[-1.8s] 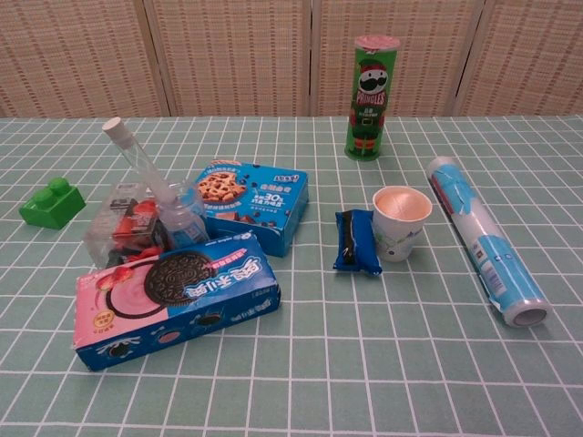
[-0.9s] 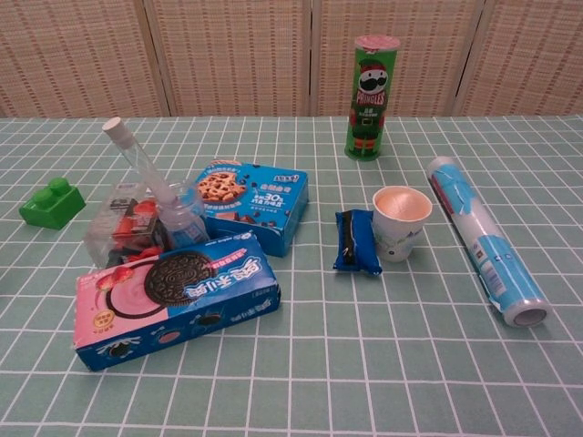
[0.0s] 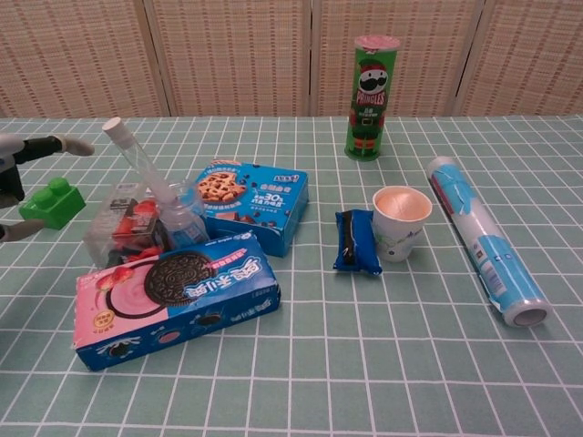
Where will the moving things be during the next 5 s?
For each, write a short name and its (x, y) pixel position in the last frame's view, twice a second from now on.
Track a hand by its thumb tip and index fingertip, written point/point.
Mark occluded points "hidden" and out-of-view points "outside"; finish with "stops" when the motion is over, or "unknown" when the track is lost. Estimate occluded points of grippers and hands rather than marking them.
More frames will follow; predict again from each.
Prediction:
clear test tube with white stopper: (153, 180) (153, 180) (163, 183) (169, 185) (166, 186) (171, 185) (167, 185) (163, 185) (164, 186) (162, 180) (163, 158)
five-fingered robot hand: (43, 223)/(93, 150) (90, 227)/(140, 155) (117, 216)/(168, 145) (138, 207)/(189, 137) (146, 208)/(189, 142) (177, 194)/(200, 147) (180, 191)/(189, 158) (183, 190)/(179, 169) (186, 192)/(177, 178) (187, 179)/(178, 174) (189, 157)/(179, 154)

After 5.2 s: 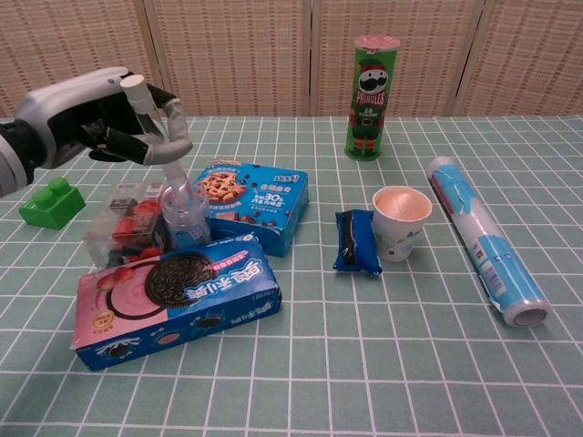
clear test tube with white stopper: (164, 146) (137, 107) (80, 84) (31, 80) (25, 92) (7, 98) (13, 103) (24, 101) (8, 97) (25, 92) (38, 93)
five-fingered robot hand: (191, 145)/(180, 142) (160, 85)/(148, 83) (104, 61)/(91, 58) (54, 60)/(39, 55) (41, 61)/(25, 56) (32, 77)/(16, 72) (39, 82)/(22, 76) (42, 70)/(28, 65) (33, 74)/(16, 68) (38, 57)/(21, 53) (59, 68)/(44, 63)

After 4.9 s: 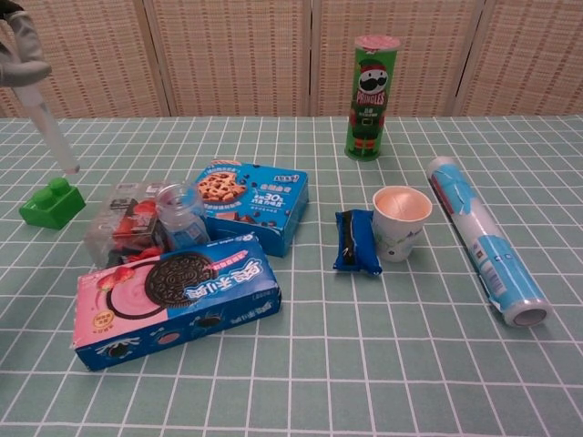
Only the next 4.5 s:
clear test tube with white stopper: (29, 93) (93, 93) (134, 98) (136, 116) (149, 158) (161, 178) (162, 182) (164, 188) stops
five-fingered robot hand: (50, 68)/(35, 64) (116, 65)/(101, 62) (160, 72)/(147, 68) (161, 101)/(148, 96) (171, 141)/(159, 136) (181, 164)/(172, 158) (175, 184)/(186, 150) (119, 193)/(139, 127) (18, 197)/(44, 122) outside

